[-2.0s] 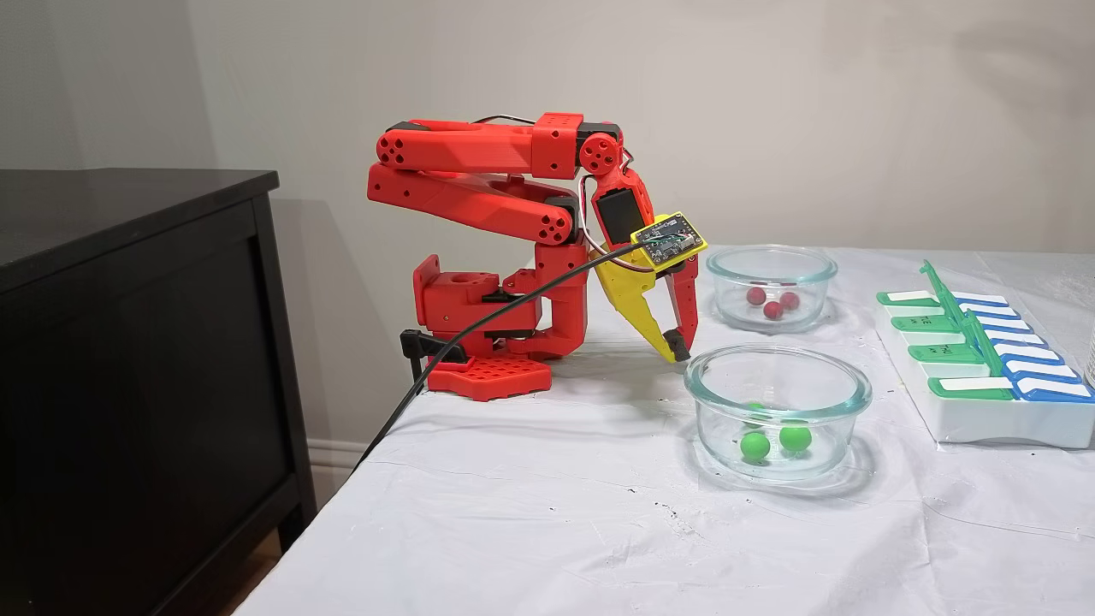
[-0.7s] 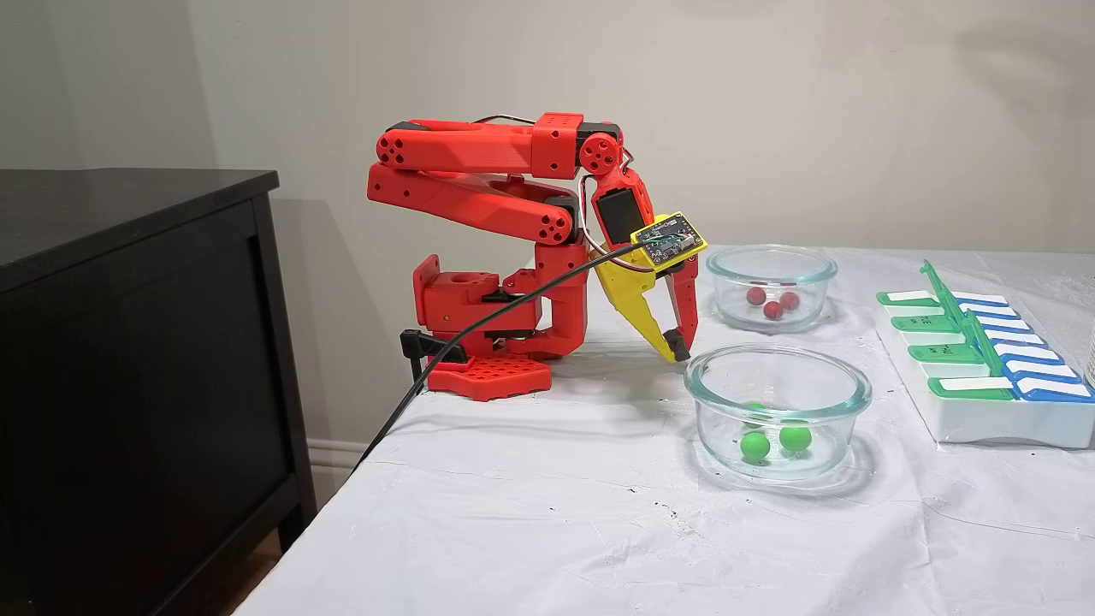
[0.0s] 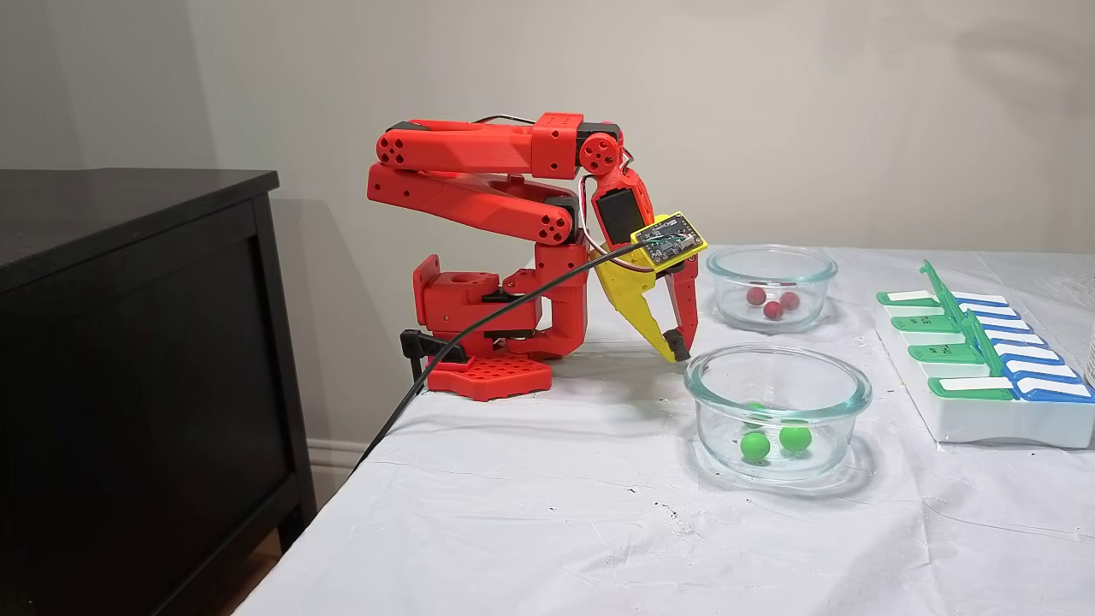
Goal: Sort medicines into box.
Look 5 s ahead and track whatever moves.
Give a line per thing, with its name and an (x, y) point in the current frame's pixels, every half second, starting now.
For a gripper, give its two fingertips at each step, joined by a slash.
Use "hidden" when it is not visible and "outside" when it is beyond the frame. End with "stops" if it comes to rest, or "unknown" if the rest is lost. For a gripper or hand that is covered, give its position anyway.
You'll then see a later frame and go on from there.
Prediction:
robot gripper: (672, 361)/(684, 356) (678, 352)/(692, 347) (708, 308)/(720, 301) (730, 261)/(741, 252) (752, 213)/(762, 203) (754, 216)/(766, 207) (751, 231)/(765, 224) (746, 248)/(765, 233) (753, 275)/(775, 264) (758, 274)/(782, 258) (744, 281)/(768, 267)

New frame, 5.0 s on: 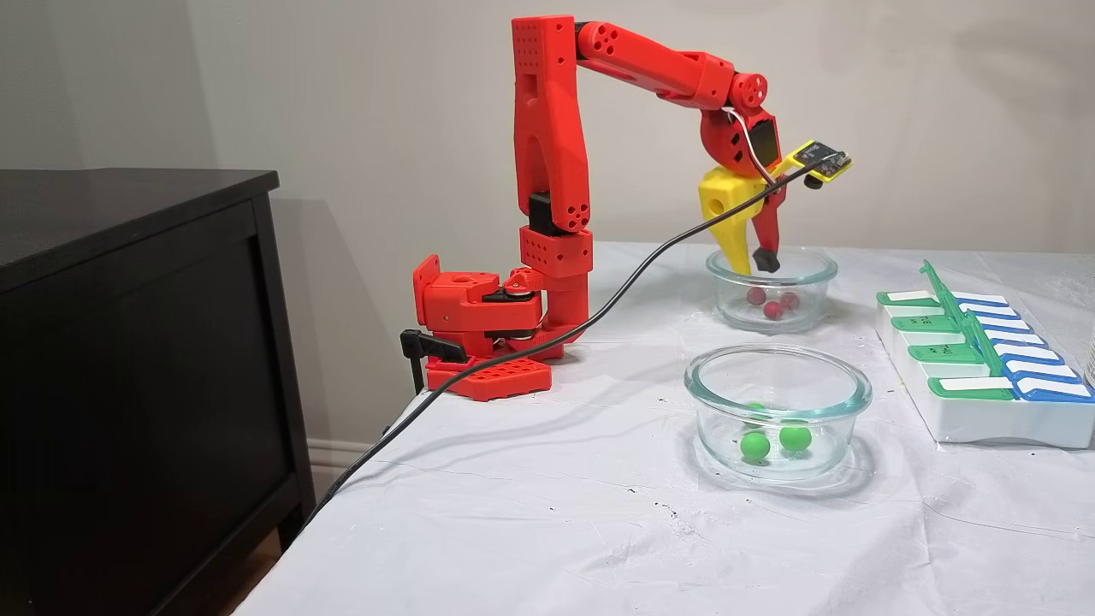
red ball: (756, 296) (756, 296) (756, 296) (756, 296) (756, 296) (826, 228) (857, 251) (887, 275) (905, 289) hidden hidden
robot gripper: (744, 281)/(768, 267) (748, 293)/(768, 279) (749, 303)/(768, 287) (746, 308)/(765, 294) (748, 306)/(761, 294) (816, 240)/(835, 228) (846, 263)/(866, 250) (875, 286)/(897, 272) (891, 301)/(915, 287) (886, 303)/(914, 288) (842, 289)/(855, 281)

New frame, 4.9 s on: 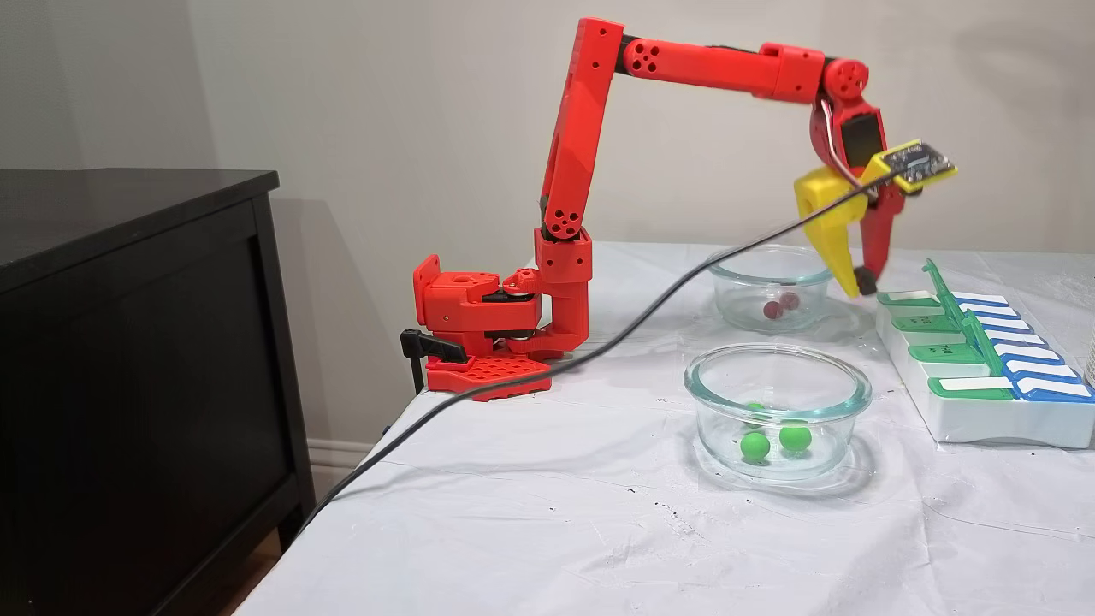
red ball: (789, 301) (789, 301) (789, 301) (789, 301) (789, 301) (791, 295) (800, 266) (820, 234) (885, 260) (898, 298) (919, 313)
robot gripper: (855, 298)/(869, 289) (789, 253)/(801, 248) (773, 272)/(790, 264) (775, 292)/(792, 281) (776, 304)/(793, 293) (780, 304)/(796, 294) (789, 276)/(807, 265) (809, 245)/(829, 233) (871, 270)/(896, 257) (883, 308)/(910, 296) (902, 325)/(929, 310)

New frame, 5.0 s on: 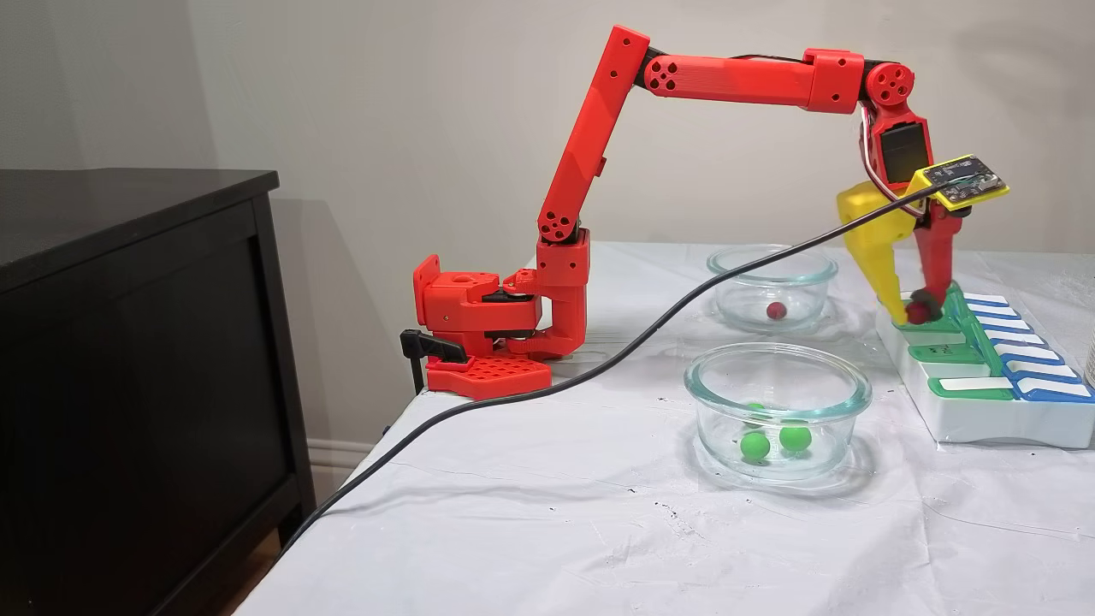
red ball: (777, 311) (777, 311) (777, 311) (777, 311) (777, 311) (777, 311) (777, 311) (777, 311) (816, 268) (855, 224) (881, 290)
robot gripper: (902, 325)/(929, 310) (891, 324)/(917, 311) (880, 322)/(904, 311) (826, 267)/(841, 258) (781, 270)/(799, 260) (772, 298)/(792, 284) (773, 315)/(792, 299) (773, 320)/(789, 306) (809, 279)/(829, 265) (845, 238)/(869, 224) (869, 305)/(896, 292)

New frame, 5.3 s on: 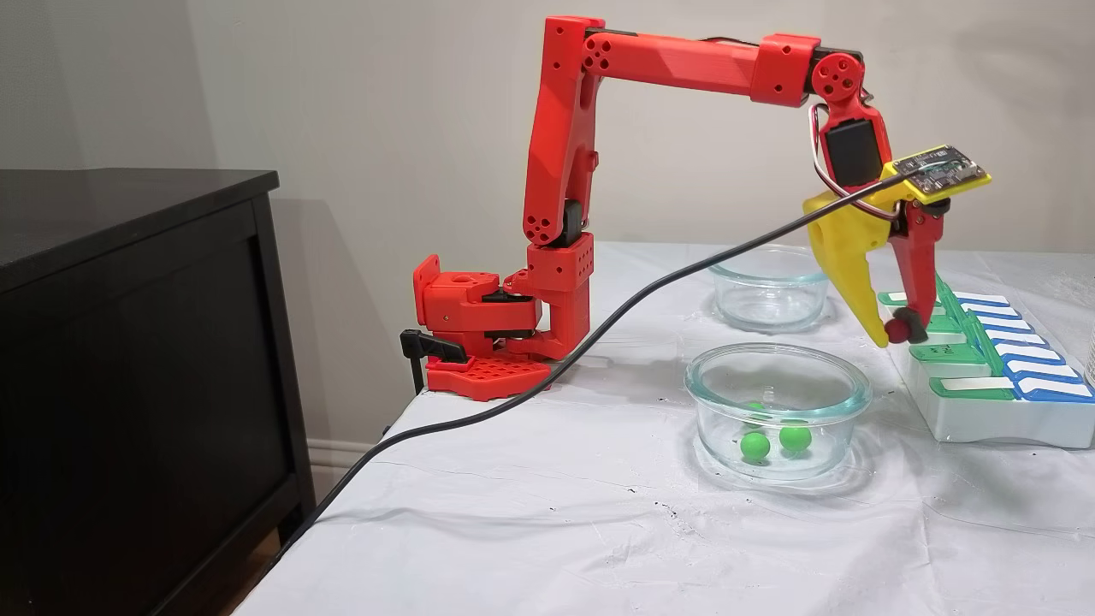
red ball: (896, 330) (939, 359) hidden hidden hidden hidden hidden hidden hidden hidden hidden
robot gripper: (883, 346)/(912, 332) (927, 375)/(955, 361) (910, 358)/(935, 348) (893, 342)/(916, 335) (803, 340)/(824, 334) (741, 357)/(776, 348) (725, 378)/(772, 366) (725, 398)/(774, 383) (724, 418)/(777, 400) (729, 429)/(779, 409) (739, 433)/(780, 412)

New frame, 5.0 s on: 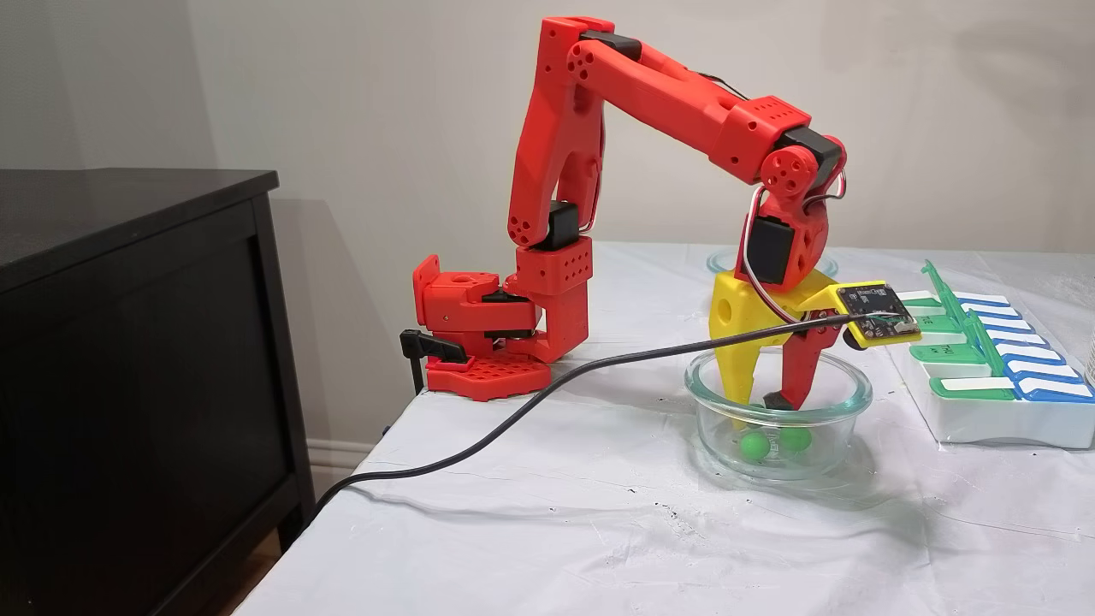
green ball: (755, 416) (750, 416) (772, 398) (825, 314) (873, 230) (880, 284) (902, 286) (905, 277) (914, 281) hidden hidden
robot gripper: (739, 433)/(780, 412) (731, 427)/(763, 409) (753, 408)/(783, 394) (809, 327)/(835, 312) (861, 247)/(883, 227) (867, 298)/(889, 280) (892, 301)/(912, 281) (895, 291)/(914, 271) (898, 299)/(916, 280) (873, 311)/(885, 305) (854, 296)/(869, 286)

